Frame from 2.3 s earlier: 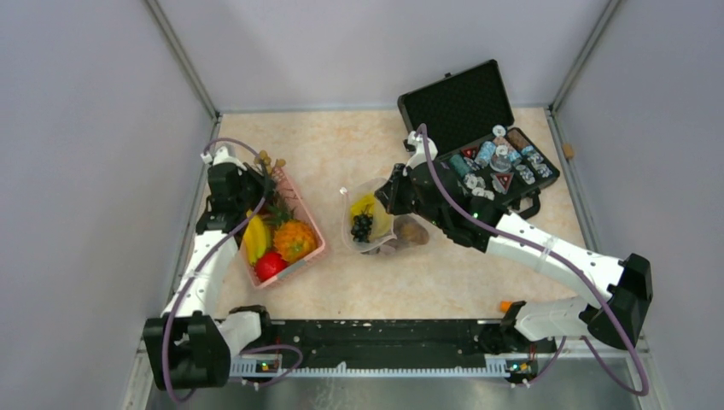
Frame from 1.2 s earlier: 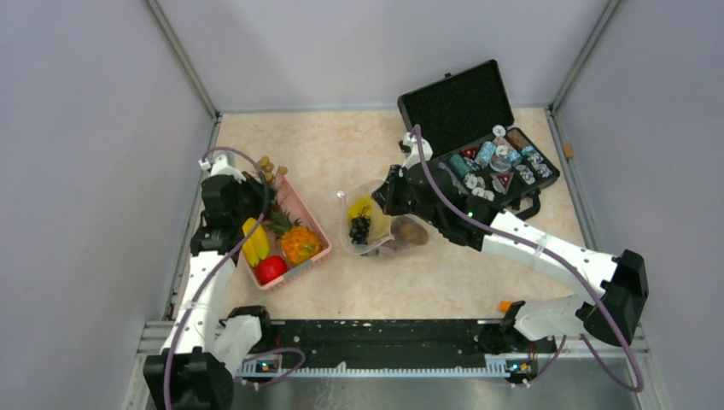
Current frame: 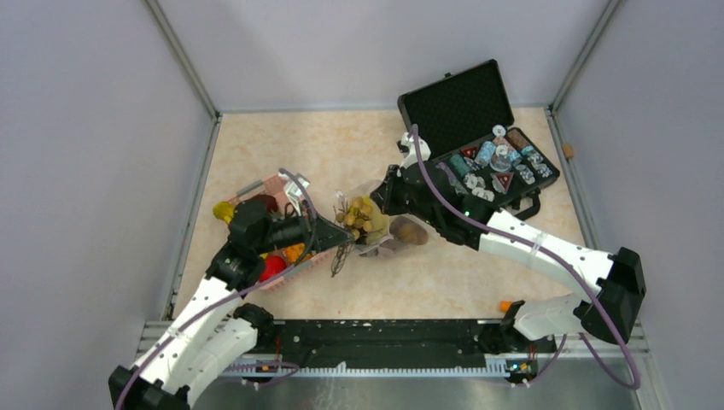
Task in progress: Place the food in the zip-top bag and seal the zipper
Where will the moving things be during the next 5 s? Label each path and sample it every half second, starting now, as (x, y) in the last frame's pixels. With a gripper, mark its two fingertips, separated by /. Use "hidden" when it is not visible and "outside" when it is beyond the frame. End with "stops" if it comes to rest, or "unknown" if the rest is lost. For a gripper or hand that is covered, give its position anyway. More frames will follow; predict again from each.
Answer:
bunch of tan longans on twigs: (354, 224) (360, 218) (362, 209) (361, 206) (361, 203) (365, 209) (371, 217) (374, 215) (373, 210) (371, 208) (372, 203)
yellow napa cabbage: (366, 219) (369, 216) (373, 213) (374, 213) (375, 216) (381, 227) (388, 226) (388, 224) (381, 221) stops
dark grape bunch: (359, 230) (361, 227) (364, 223) (365, 222) (364, 223) (364, 232) (372, 239) (373, 237) (368, 233) (367, 226) (369, 227)
round brown fruit: (411, 232) (412, 235) (413, 237) (413, 238) (412, 243) (410, 254) (421, 246) (420, 243) (413, 245) (409, 251) (396, 259)
robot's left gripper: (353, 235)/(353, 235) (358, 219)/(359, 219) (359, 209)/(360, 209) (360, 206)/(360, 206) (360, 199)/(360, 199) (370, 212)/(371, 212) (379, 220)/(379, 221) (365, 224)/(366, 224) (377, 216)/(378, 216) (362, 205)/(363, 205) (375, 194)/(376, 194)

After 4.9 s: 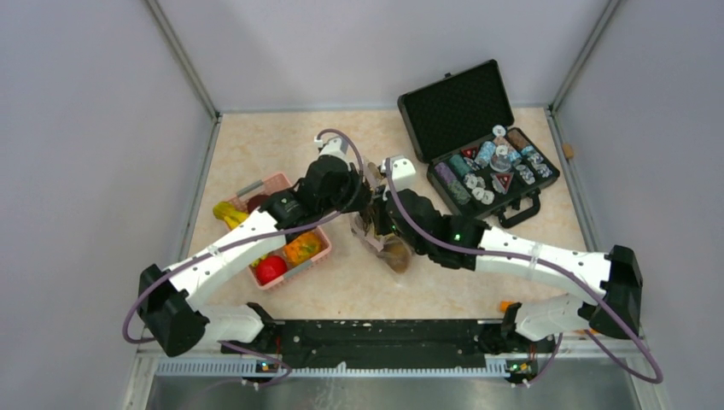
clear zip-top bag: (381, 220) (377, 221) (382, 232) (383, 217) (381, 217) (378, 217) (374, 215) (381, 216) (388, 217) (393, 218) (397, 224)
bunch of tan longans on twigs: (373, 204) (368, 202) (371, 204) (369, 205) (366, 206) (363, 207) (363, 207) (372, 213) (381, 218) (388, 224) (391, 231)
dark grape bunch: (370, 227) (364, 229) (359, 239) (364, 227) (364, 227) (363, 226) (363, 226) (379, 230) (394, 233) (406, 238) (409, 246)
round brown fruit: (397, 258) (389, 260) (397, 272) (409, 245) (408, 245) (407, 246) (404, 247) hidden hidden hidden hidden
robot's left gripper: (373, 196)/(374, 195) (373, 195)/(374, 194) (357, 207)/(379, 206) (345, 199)/(371, 203) (339, 220)/(362, 223) (345, 229)/(350, 230) (334, 199)/(334, 199) (351, 198)/(351, 198) (353, 204)/(357, 205) (305, 199)/(334, 206) (308, 206)/(338, 222)
robot's right gripper: (368, 208)/(368, 208) (368, 203)/(368, 203) (376, 195)/(376, 195) (382, 192)/(382, 192) (380, 194)/(380, 194) (377, 196)/(377, 196) (380, 196)/(380, 196) (382, 178)/(382, 178) (388, 183)/(388, 183) (386, 187)/(386, 187) (393, 199)/(393, 199)

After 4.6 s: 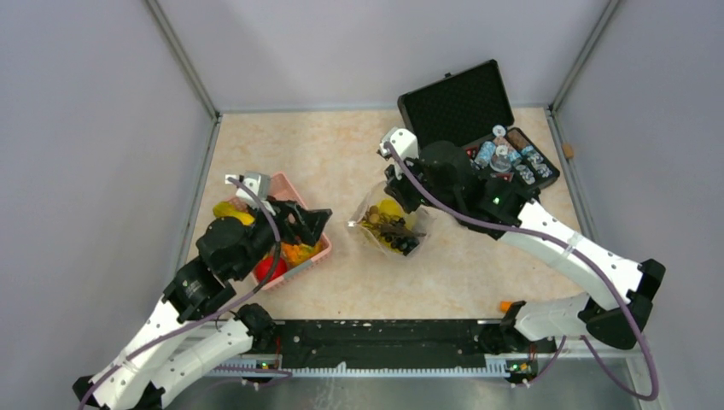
clear zip-top bag: (390, 220) (400, 226) (409, 232) (408, 230) (408, 229) (408, 230) (406, 232) (392, 229) (383, 227) (385, 226) (389, 223)
bunch of tan longans on twigs: (386, 225) (393, 233) (400, 241) (402, 240) (406, 239) (405, 238) (400, 235) (390, 233) (384, 232) (384, 231) (387, 226)
yellow napa cabbage: (388, 214) (394, 225) (399, 235) (397, 234) (397, 234) (394, 234) (389, 232) (376, 240) (368, 245) (368, 244) (374, 240)
dark grape bunch: (403, 240) (411, 248) (420, 256) (418, 254) (419, 252) (417, 251) (411, 249) (403, 248) (399, 248) (400, 247) (406, 235)
robot's left gripper: (300, 201)/(331, 209) (312, 204)/(341, 223) (353, 220)/(364, 256) (373, 230)/(379, 265) (377, 229)/(381, 248) (382, 237)/(382, 237) (371, 230)/(371, 230) (368, 213)/(368, 213) (360, 209)/(360, 209) stops
robot's right gripper: (386, 189)/(386, 189) (397, 200)/(397, 200) (400, 200)/(400, 200) (395, 197)/(395, 197) (395, 197)/(395, 197) (395, 196)/(395, 196) (391, 202)/(407, 180) (390, 206)/(404, 175) (424, 187)/(455, 173) (414, 202)/(440, 194) (426, 198)/(426, 198)

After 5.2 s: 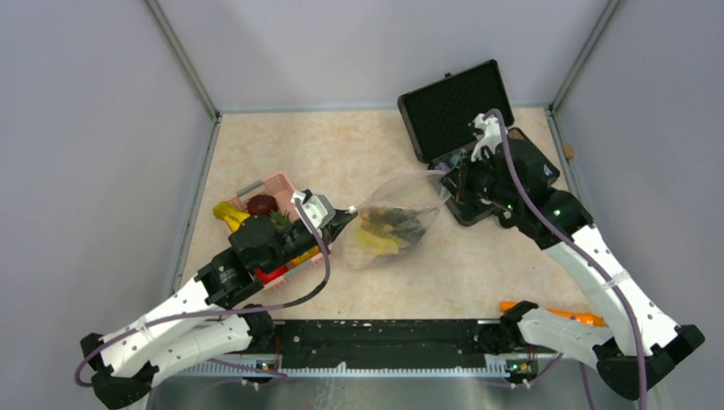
clear zip-top bag: (391, 222) (411, 224) (438, 266) (445, 277) (445, 277) (442, 271) (437, 257) (418, 222) (395, 200) (398, 190) (398, 186)
bunch of tan longans on twigs: (389, 223) (410, 226) (466, 283) (481, 299) (481, 299) (476, 286) (469, 266) (448, 237) (420, 218) (416, 211) (415, 210)
yellow napa cabbage: (377, 238) (392, 232) (412, 271) (416, 282) (416, 282) (417, 278) (417, 269) (401, 240) (382, 215) (386, 203) (386, 200)
dark grape bunch: (408, 229) (425, 230) (454, 271) (460, 282) (460, 282) (460, 275) (458, 261) (434, 229) (408, 210) (408, 202) (406, 200)
round brown fruit: hidden hidden (415, 230) (415, 230) (415, 230) (410, 228) (401, 226) (381, 208) (369, 184) (374, 174) (369, 172)
robot's left gripper: (357, 212)/(357, 212) (358, 208)/(358, 208) (364, 223)/(374, 244) (377, 237)/(385, 260) (383, 238)/(389, 262) (377, 239)/(383, 263) (380, 240)/(387, 264) (409, 253)/(417, 283) (412, 232)/(431, 263) (405, 226)/(429, 252) (411, 220)/(440, 247)
robot's right gripper: (442, 178)/(442, 178) (451, 176)/(454, 175) (442, 172)/(447, 171) (495, 226)/(520, 244) (502, 252)/(523, 277) (491, 260)/(500, 271) (473, 219)/(473, 219) (444, 154)/(444, 154) (417, 140)/(417, 140) (401, 132)/(401, 132) (400, 131)/(400, 131)

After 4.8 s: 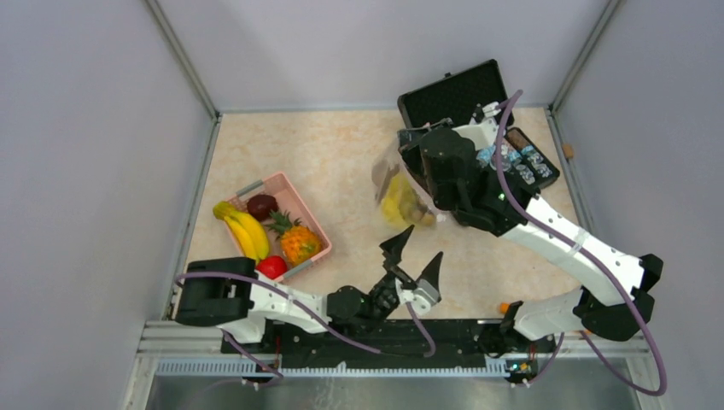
clear zip-top bag: (408, 187) (394, 182) (389, 188) (394, 199) (400, 210) (413, 217) (422, 219) (428, 219) (427, 215) (426, 211) (400, 215)
bunch of tan longans on twigs: (421, 211) (415, 205) (413, 206) (412, 209) (412, 212) (415, 216) (423, 216) (427, 214) (426, 210) (426, 206) (403, 207)
yellow napa cabbage: (397, 200) (387, 198) (389, 202) (390, 211) (392, 221) (400, 231) (410, 232) (415, 232) (412, 229) (408, 226) (384, 233)
dark grape bunch: (416, 200) hidden hidden hidden hidden (420, 235) (429, 235) (434, 235) (431, 231) (428, 227) (405, 228)
round brown fruit: (382, 173) (365, 170) (359, 180) hidden hidden hidden hidden hidden hidden hidden hidden
robot's left gripper: (417, 227)/(442, 252) (414, 211)/(442, 239) (419, 205)/(449, 227) (419, 207)/(431, 215) (409, 208)/(409, 208) (393, 217)/(393, 217) (380, 220)/(381, 221) (387, 216)/(403, 238) (405, 216)/(421, 241) (410, 222)/(410, 222) (376, 195)/(376, 195)
robot's right gripper: (401, 131)/(401, 131) (394, 134)/(394, 134) (394, 134)/(394, 134) (392, 135)/(392, 135) (398, 140)/(398, 140) (422, 156)/(422, 156) (434, 176)/(434, 176) (437, 168)/(437, 168) (435, 163)/(435, 163) (433, 163)/(434, 164) (429, 171)/(457, 161)

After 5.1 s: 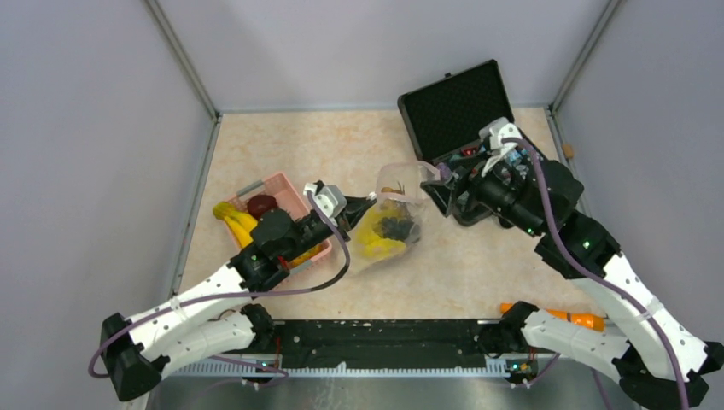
clear zip-top bag: (390, 217) (386, 226) (384, 235) (384, 236) stops
bunch of tan longans on twigs: (394, 207) (394, 211) (396, 220) (397, 222) (397, 223) stops
yellow napa cabbage: (374, 236) (374, 241) (375, 245) (376, 244) (377, 244) (378, 248) stops
dark grape bunch: (396, 229) (397, 233) (396, 236) (401, 236) (405, 236) stops
robot's left gripper: (377, 199)/(377, 199) (373, 212)/(373, 212) (375, 217)/(375, 217) (375, 217)/(375, 217) (373, 209)/(388, 238) (391, 205)/(400, 224) (400, 216)/(400, 216) stops
robot's right gripper: (421, 182)/(446, 163) (398, 220)/(403, 179) (382, 216)/(375, 183) (383, 215)/(383, 215) (386, 213)/(386, 213) (386, 213)/(386, 213) (393, 215)/(393, 215) (392, 225)/(395, 203) (383, 221)/(383, 205) (384, 226)/(385, 206) (377, 229)/(378, 208)

